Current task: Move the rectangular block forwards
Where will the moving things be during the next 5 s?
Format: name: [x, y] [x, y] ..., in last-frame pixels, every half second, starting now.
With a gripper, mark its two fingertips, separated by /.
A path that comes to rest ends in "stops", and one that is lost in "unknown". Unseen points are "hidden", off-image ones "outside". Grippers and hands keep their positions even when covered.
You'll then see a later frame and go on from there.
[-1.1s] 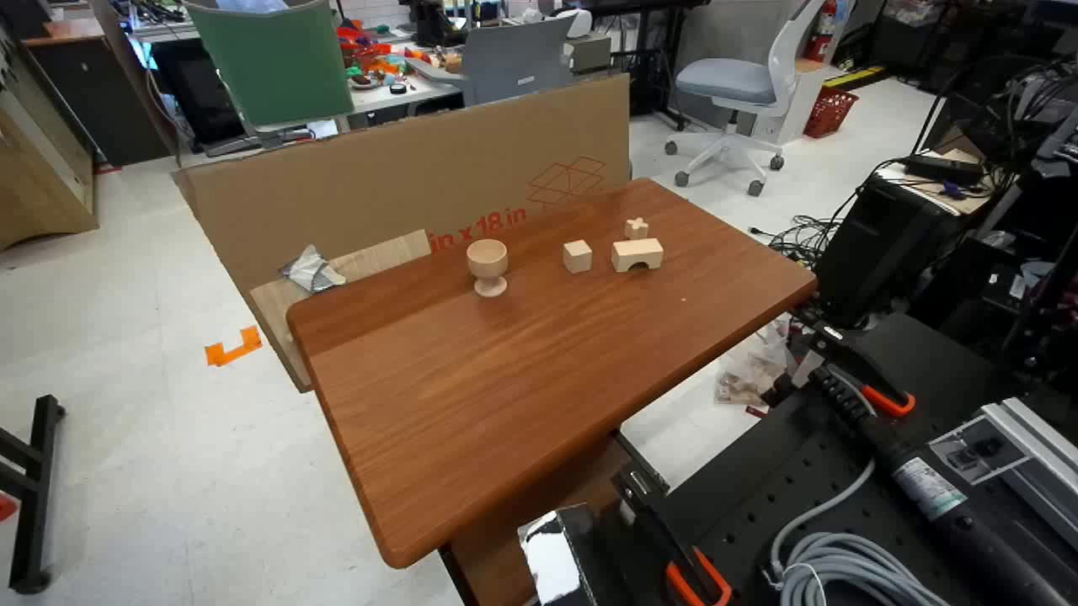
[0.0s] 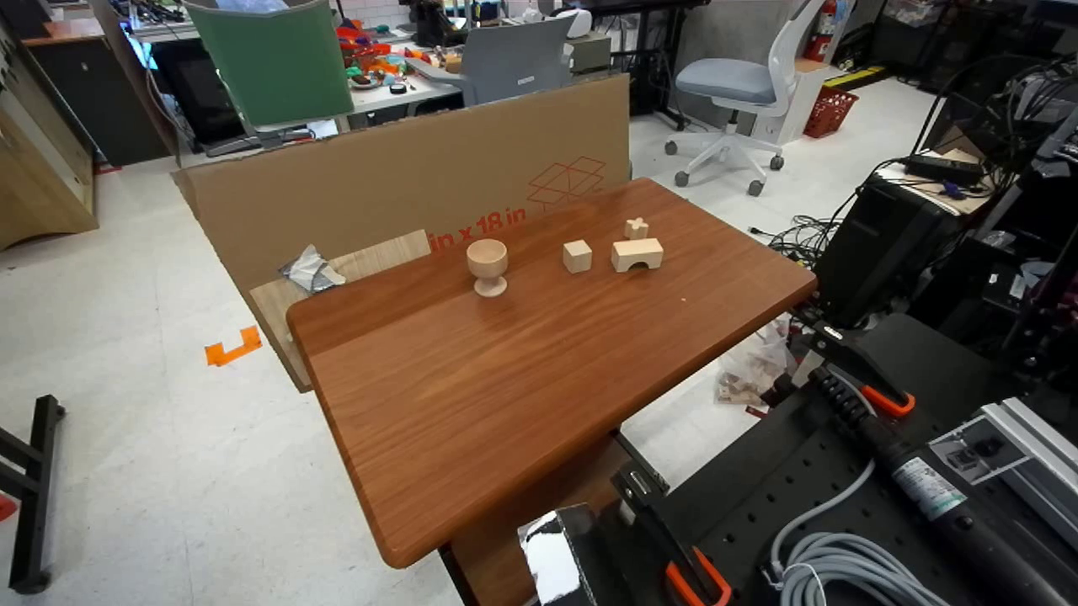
gripper: outside outside/[920, 5] [762, 71]/[675, 81] [664, 150]/[587, 156] [667, 188]/[595, 194] [674, 205]/[605, 210] [674, 225]/[607, 230] [671, 234]/[606, 240] [667, 238]/[604, 248] [664, 240]/[603, 253] [655, 244]/[612, 254]

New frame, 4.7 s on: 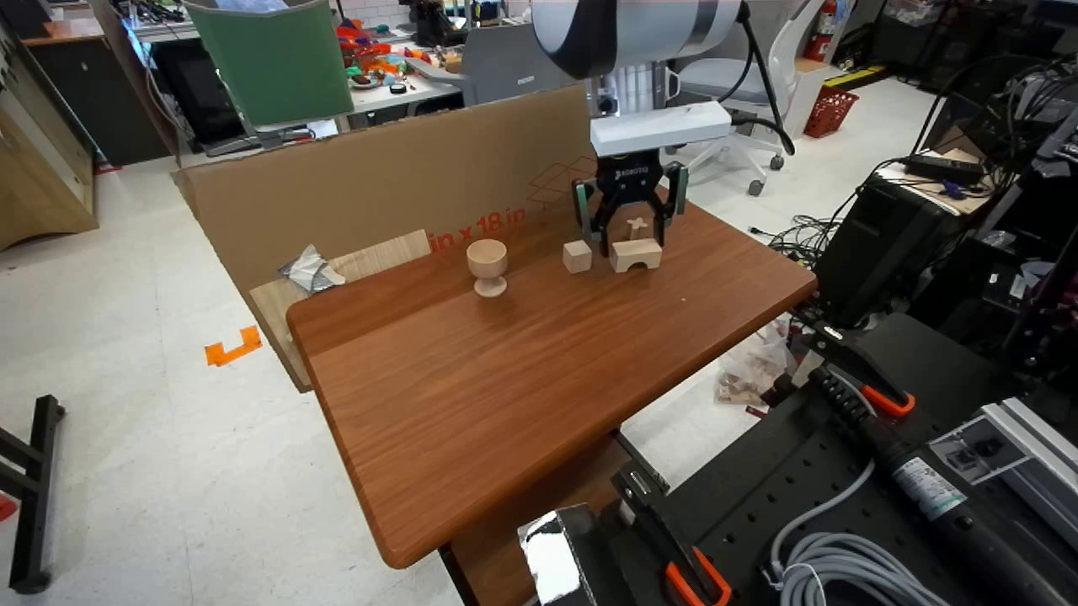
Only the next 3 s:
wooden arch block: [637, 254] [634, 260] [631, 270] [620, 299] [599, 319] stops
gripper: [659, 244]/[607, 255] [655, 244]/[612, 254] [651, 257]/[608, 272] [635, 282]/[593, 308] [614, 299]/[573, 328] [618, 292]/[564, 332] [625, 229]/[570, 267]

